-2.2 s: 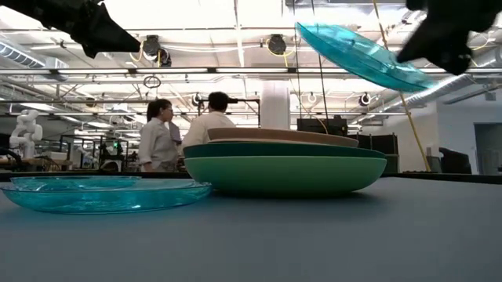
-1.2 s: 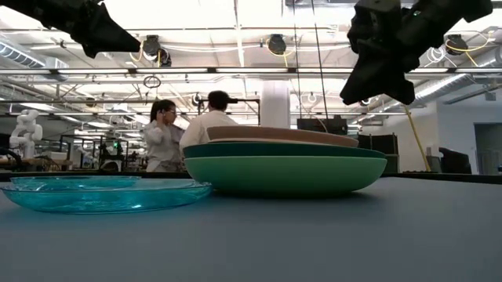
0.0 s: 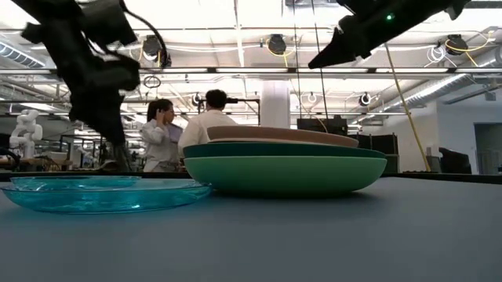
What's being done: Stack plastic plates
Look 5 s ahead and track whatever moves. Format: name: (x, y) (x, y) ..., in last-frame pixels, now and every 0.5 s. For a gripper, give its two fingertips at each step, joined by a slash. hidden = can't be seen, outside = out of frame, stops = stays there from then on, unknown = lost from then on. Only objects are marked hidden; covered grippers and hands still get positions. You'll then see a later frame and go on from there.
translucent blue plastic plate: (76, 184) (76, 184) (76, 184) (76, 184) (86, 177) (88, 179) (98, 174) (113, 180) stops
robot's left gripper: (119, 144)/(123, 142) (128, 160)/(126, 160) (129, 168)/(123, 171) (127, 180)/(118, 184) (121, 182)/(117, 184) (114, 181)/(112, 182) (121, 161)/(119, 162) (148, 118)/(148, 119) (158, 103)/(157, 102) (104, 130)/(100, 130) (100, 133)/(96, 133)
robot's right gripper: (312, 65)/(314, 65) (307, 68)/(309, 69) (308, 71)/(310, 71) (309, 72)/(310, 73) (309, 73)/(310, 73) (309, 73)/(310, 73) (309, 73)/(310, 73) (309, 73)/(311, 73) stops

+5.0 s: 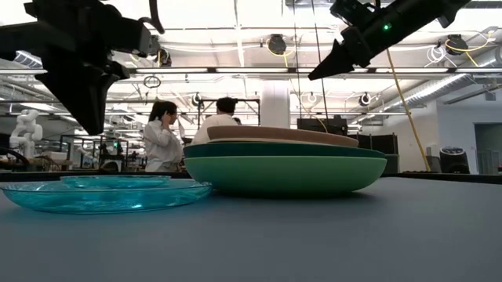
translucent blue plastic plate: (115, 183) (115, 183) (115, 183) (115, 183) (111, 181) (113, 168) (151, 126) (197, 88) (233, 78) (258, 99) (267, 134)
robot's left gripper: (100, 133)/(96, 133) (101, 150)/(91, 155) (91, 175)/(81, 183) (92, 183)/(83, 191) (89, 185)/(86, 188) (93, 172)/(93, 172) (133, 112)/(133, 112) (179, 79)/(179, 79) (207, 74)/(207, 74) (230, 78)/(230, 78) (235, 81)/(230, 83)

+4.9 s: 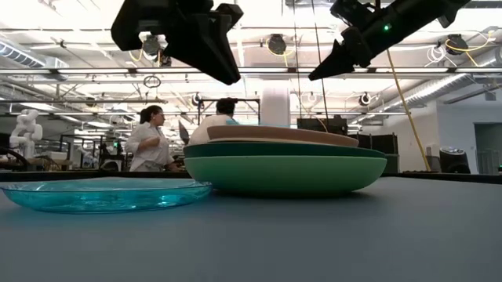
robot's left gripper: (237, 80)/(232, 82) (196, 106)/(191, 107) (160, 125)/(155, 125) (140, 145)/(138, 144) (132, 146)/(130, 145) (131, 143)/(131, 143) (123, 148)/(123, 147) (128, 159)/(131, 156) (120, 184)/(122, 180) (109, 191)/(111, 188) (108, 192)/(109, 189)

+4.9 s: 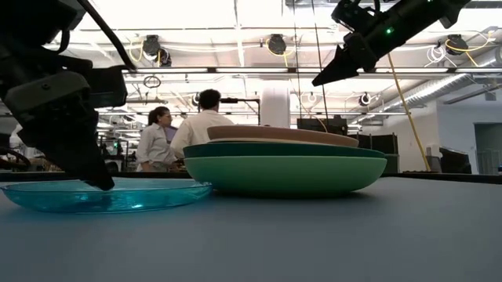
translucent blue plastic plate: (106, 196) (97, 195) (88, 194) stops
robot's left gripper: (108, 192)/(110, 188) (109, 191)/(109, 190) (105, 185)/(105, 184) (112, 147)/(112, 147) (117, 145)/(117, 143) (114, 164)/(114, 163) (118, 167)/(120, 166) stops

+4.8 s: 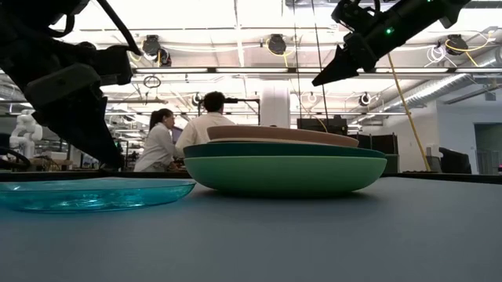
translucent blue plastic plate: (87, 194) (87, 194) (87, 194) (87, 194) (86, 194) (83, 185) (91, 155) (132, 62) (202, 65) (245, 82) (255, 92)
robot's left gripper: (119, 165)/(121, 165) (114, 175)/(116, 174) (113, 181)/(114, 179) (110, 183)/(110, 181) (109, 183)/(109, 183) (110, 163)/(110, 163) (112, 133)/(112, 133) (138, 51)/(138, 50) (187, 55)/(187, 55) (222, 73)/(222, 73) (230, 80)/(230, 80)

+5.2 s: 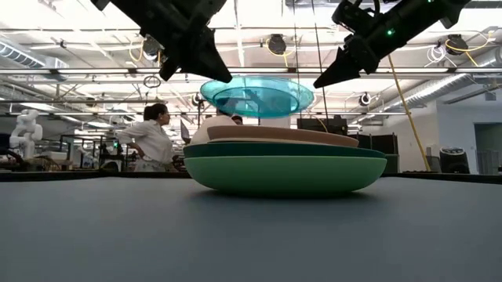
translucent blue plastic plate: (256, 97) (252, 108) (251, 108) (253, 114) (258, 128) hidden hidden hidden hidden hidden hidden
robot's left gripper: (230, 79)/(230, 79) (230, 80)/(231, 78) (230, 80)/(232, 78) (230, 80)/(231, 79) (228, 82)/(232, 79) (223, 79)/(231, 73) (189, 45)/(192, 42) (167, 0)/outside (147, 12)/(146, 4) (129, 18)/(126, 8) (124, 4)/outside
robot's right gripper: (316, 84)/(317, 83) (316, 84)/(317, 83) (316, 84)/(317, 83) (316, 84)/(317, 83) (316, 84)/(317, 83) (317, 86)/(318, 85) (307, 80)/(307, 80) (295, 59)/(296, 60) (317, 23)/(315, 26) (366, 21)/(363, 24) (382, 21)/(380, 24)

